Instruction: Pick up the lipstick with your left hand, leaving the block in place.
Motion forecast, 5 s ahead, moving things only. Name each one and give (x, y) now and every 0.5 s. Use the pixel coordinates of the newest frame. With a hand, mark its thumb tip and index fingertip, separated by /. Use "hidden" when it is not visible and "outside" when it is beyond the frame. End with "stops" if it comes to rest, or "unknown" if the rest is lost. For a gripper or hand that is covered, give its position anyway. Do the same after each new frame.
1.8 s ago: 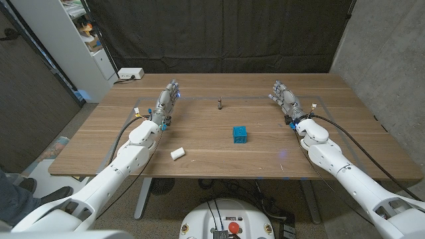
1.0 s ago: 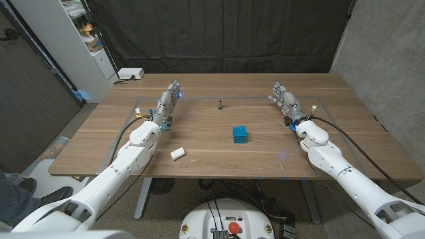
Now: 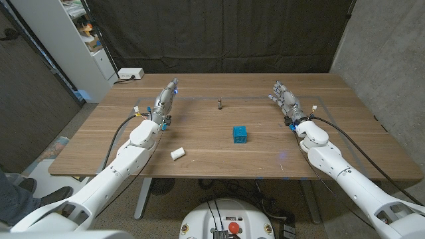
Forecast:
left hand: (177, 82)/(175, 79) (176, 81)/(177, 78) (175, 80)/(177, 78) (179, 80)/(177, 77) (182, 81)/(177, 77) (185, 83)/(178, 77) (187, 85)/(179, 77) (189, 87)/(180, 76) (191, 89)/(184, 78) (194, 92)/(187, 80) (196, 94)/(191, 82)

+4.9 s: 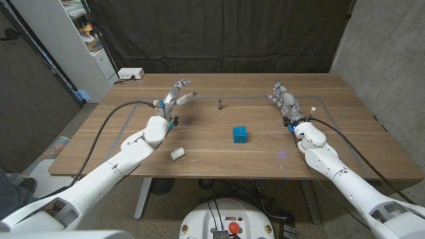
left hand: (196, 94)/(190, 82) (198, 96)/(193, 84) (201, 97)/(197, 86) (205, 99)/(201, 87) (208, 100)/(205, 88) (210, 101)/(208, 90) (211, 103)/(210, 92) (214, 104)/(213, 93) (216, 104)/(215, 94) stops

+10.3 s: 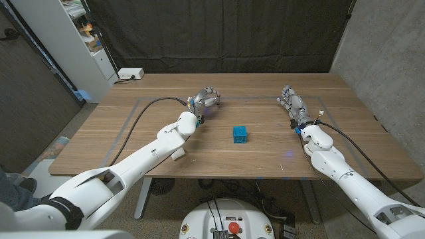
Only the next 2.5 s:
small dark metallic lipstick: (218, 100) (217, 97) (216, 93) (216, 89) (216, 85) (216, 82)
left hand: (217, 98)/(219, 96) (216, 96)/(218, 93) (215, 92)/(217, 89) (215, 88)/(218, 85) (214, 84)/(217, 81) (214, 81)/(216, 78)

